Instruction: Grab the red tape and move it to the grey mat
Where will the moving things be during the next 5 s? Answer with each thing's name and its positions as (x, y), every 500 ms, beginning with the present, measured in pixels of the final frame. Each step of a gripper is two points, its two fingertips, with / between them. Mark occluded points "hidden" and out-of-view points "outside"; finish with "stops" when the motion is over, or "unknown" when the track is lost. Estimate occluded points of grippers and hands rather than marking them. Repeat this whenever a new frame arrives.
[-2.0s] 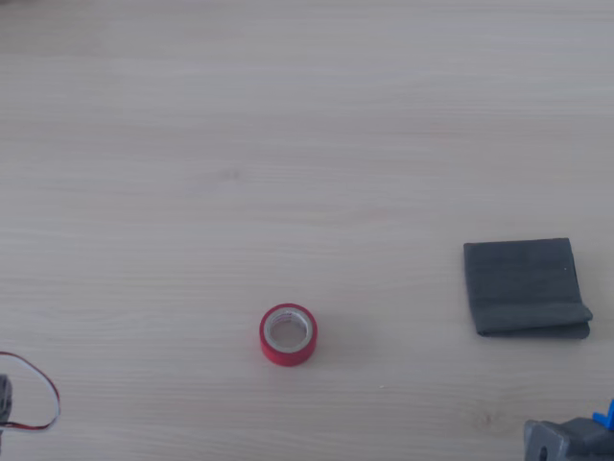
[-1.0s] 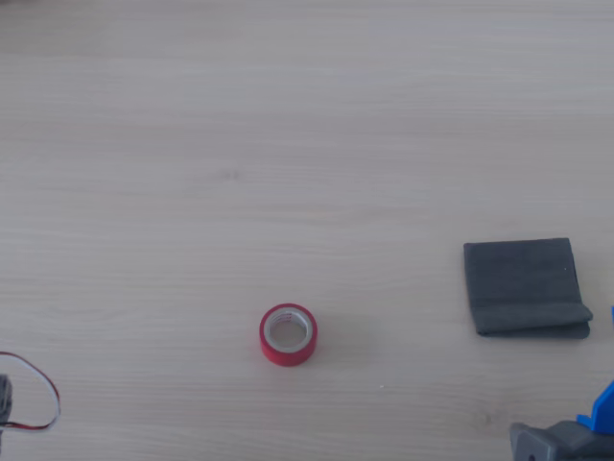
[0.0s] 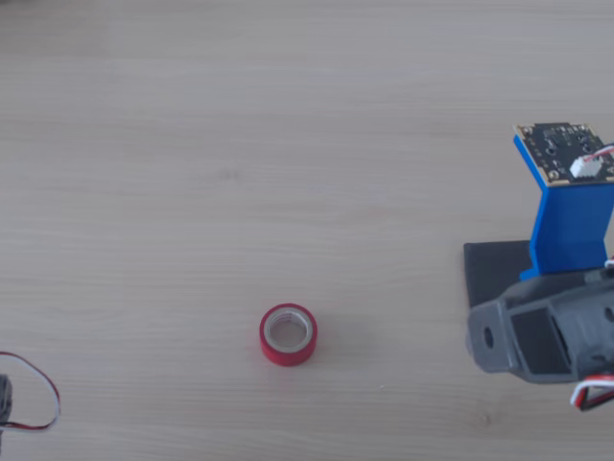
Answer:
grey robot gripper: (469, 344)/(474, 339) (411, 313)/(416, 309) (372, 293)/(380, 288) (330, 308)/(344, 298) (296, 321)/(316, 306) (296, 322)/(318, 306) (295, 323)/(319, 306) (294, 319)/(320, 302) (288, 314)/(314, 297) (276, 320)/(303, 303) (277, 325)/(302, 310)

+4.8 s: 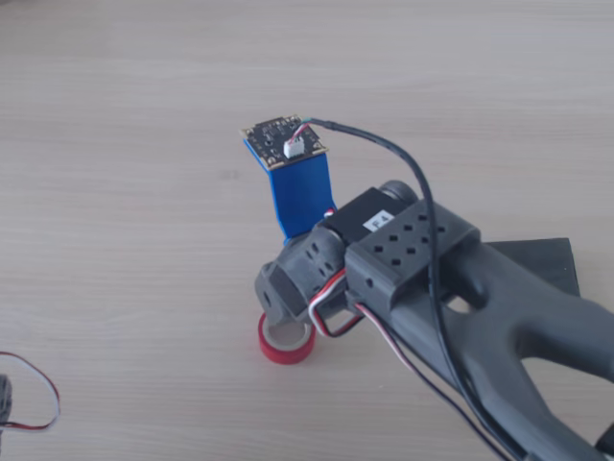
red tape roll: (287, 332) (285, 325) (283, 317) (286, 295) (306, 212) (422, 205) (511, 198) (542, 194) (553, 225) (555, 263) (551, 275)
grey robot gripper: (274, 327)/(301, 310) (281, 322)/(302, 309) (287, 317)/(303, 307) (297, 296)/(308, 290) (319, 212)/(331, 208) (436, 204)/(448, 202) (524, 199)/(536, 199) (554, 196)/(566, 197) (563, 230)/(575, 229) (563, 269)/(574, 267) (559, 281)/(571, 280)

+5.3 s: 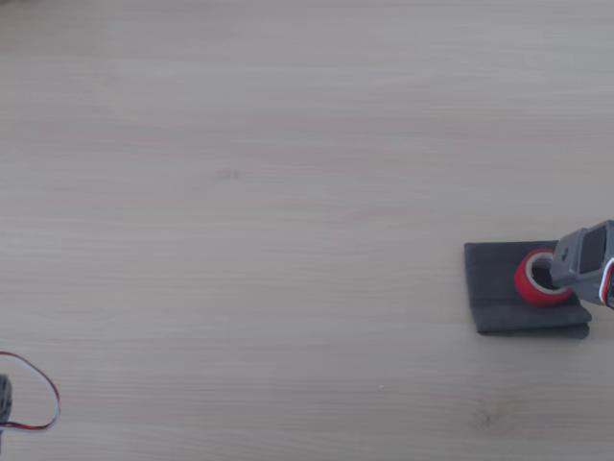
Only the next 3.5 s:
red tape roll: (545, 277) (537, 276) (531, 274) stops
grey robot gripper: (555, 282)/(566, 282) (540, 277)/(564, 279) (521, 195)/(542, 199) (530, 259)/(543, 260) (521, 335)/(531, 334) (523, 369)/(529, 367) (528, 416)/(534, 414) (531, 423)/(536, 421)

